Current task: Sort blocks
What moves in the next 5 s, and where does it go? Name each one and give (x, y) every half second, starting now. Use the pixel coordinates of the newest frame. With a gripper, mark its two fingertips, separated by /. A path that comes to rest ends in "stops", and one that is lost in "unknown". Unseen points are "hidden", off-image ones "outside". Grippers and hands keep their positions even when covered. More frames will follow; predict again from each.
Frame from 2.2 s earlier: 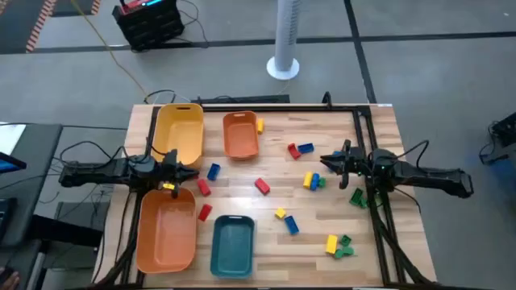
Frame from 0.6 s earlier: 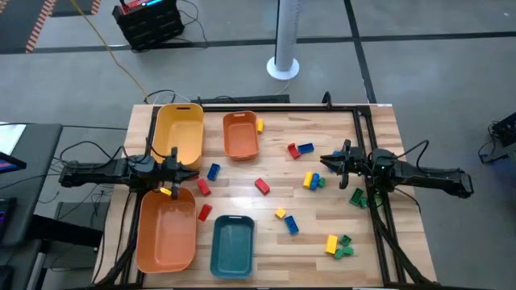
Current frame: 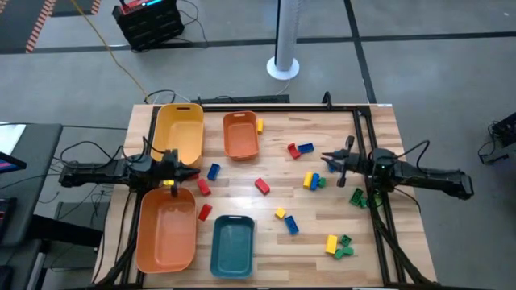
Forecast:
robot's left gripper: (200, 172)/(200, 172) (200, 169)/(200, 169) (200, 163)/(200, 163) (213, 162)/(213, 162) (231, 162)/(231, 168) (253, 174)/(250, 184) (264, 177)/(259, 189) (263, 181)/(257, 192) (260, 182)/(257, 187) (245, 154)/(245, 160) (203, 133)/(206, 138)
robot's right gripper: (320, 159)/(321, 155) (320, 156)/(321, 153) (320, 161)/(320, 157) (311, 154)/(311, 151) (299, 165)/(301, 156) (302, 168)/(305, 157) (311, 169)/(315, 158) (315, 171)/(318, 159) stops

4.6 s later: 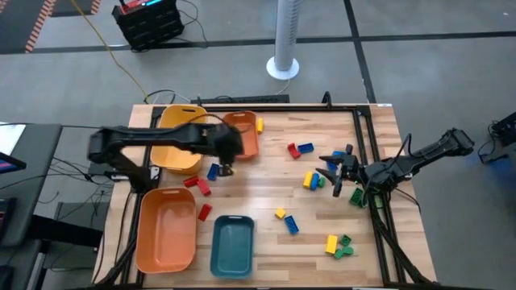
robot's left gripper: (236, 149)/(237, 156) (196, 129)/(200, 134) (183, 134)/(188, 138) (186, 138)/(189, 143) (185, 131)/(192, 143) (209, 147)/(210, 161) (214, 166)/(216, 179) (213, 164)/(219, 175) (210, 169)/(213, 180) (217, 180)/(218, 192) (225, 177)/(227, 189)

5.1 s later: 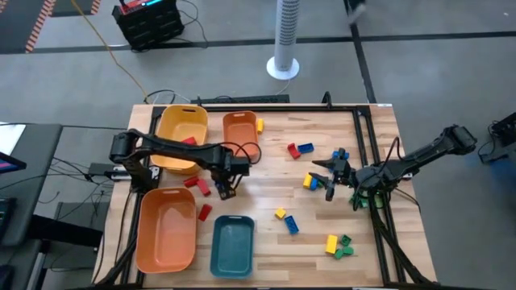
robot's left gripper: (222, 175)/(225, 187) (217, 174)/(222, 184) (224, 180)/(224, 191) (222, 178)/(223, 189) (220, 180)/(221, 191) (219, 183)/(220, 189) (220, 163)/(221, 169) (233, 132)/(234, 138) (234, 132)/(235, 137) (235, 130)/(236, 141) (249, 132)/(250, 145)

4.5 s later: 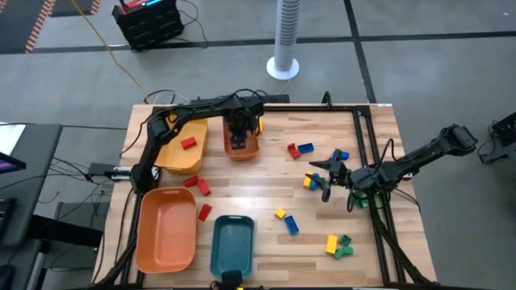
small green block: (322, 183) hidden hidden hidden hidden hidden hidden (282, 182) (253, 213) hidden hidden
robot's left gripper: (235, 130)/(236, 141) (249, 132)/(250, 145) (249, 158)/(249, 171) (243, 173)/(242, 186) (243, 171)/(242, 184) (240, 172)/(239, 185) (236, 167)/(235, 181) (225, 166)/(223, 179) (217, 178)/(217, 192) (211, 170)/(212, 185) (211, 175)/(211, 190)
robot's right gripper: (305, 175)/(309, 163) (306, 173)/(311, 163) (309, 184)/(310, 171) (324, 187)/(324, 174) (322, 189)/(324, 177) (320, 189)/(323, 179) (320, 183)/(322, 177) (286, 184)/(288, 176) (251, 220)/(251, 212) (225, 246)/(225, 237) (222, 251)/(223, 243)

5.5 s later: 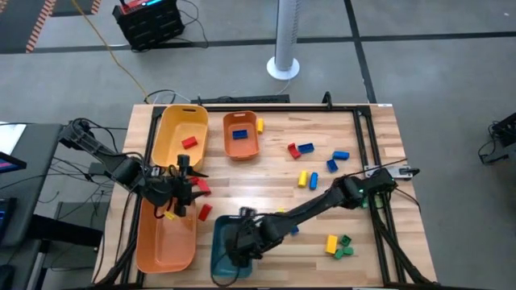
blue rectangular block: (291, 225) hidden (291, 225) hidden hidden hidden hidden (248, 130) (239, 126) (242, 148) (242, 148)
robot's left gripper: (209, 177)/(208, 192) (206, 177)/(205, 191) (207, 176)/(205, 190) (209, 167)/(209, 181) (209, 165)/(209, 179) (213, 163)/(212, 177) (226, 151)/(228, 164) (222, 138)/(227, 151) (221, 138)/(226, 150) (221, 140)/(225, 152) (219, 144)/(223, 156)
robot's right gripper: (229, 247)/(232, 232) (273, 232)/(281, 220) (292, 226)/(302, 215) (284, 220)/(294, 212) (288, 227)/(298, 219) (301, 207)/(305, 203) (271, 152)/(275, 146) (243, 138)/(245, 132) (241, 131)/(242, 125) (253, 132)/(255, 122) (292, 141)/(297, 133)

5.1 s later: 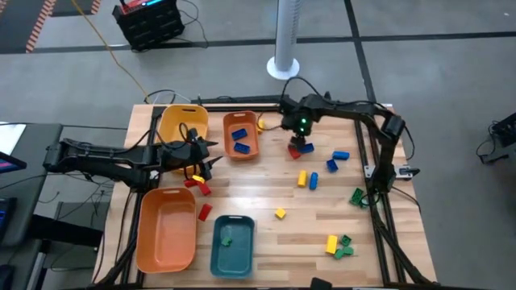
blue rectangular block: (306, 148) (306, 148) hidden hidden hidden (239, 137) stops
robot's right gripper: (296, 145)/(300, 135) (306, 152)/(306, 142) (306, 154)/(306, 145) (286, 139)/(287, 134) (244, 140)/(244, 135) (239, 144)/(240, 136) (259, 121)/(262, 110) (263, 119)/(264, 108) (273, 133)/(275, 123) (281, 139)/(288, 130) (284, 149)/(293, 141)

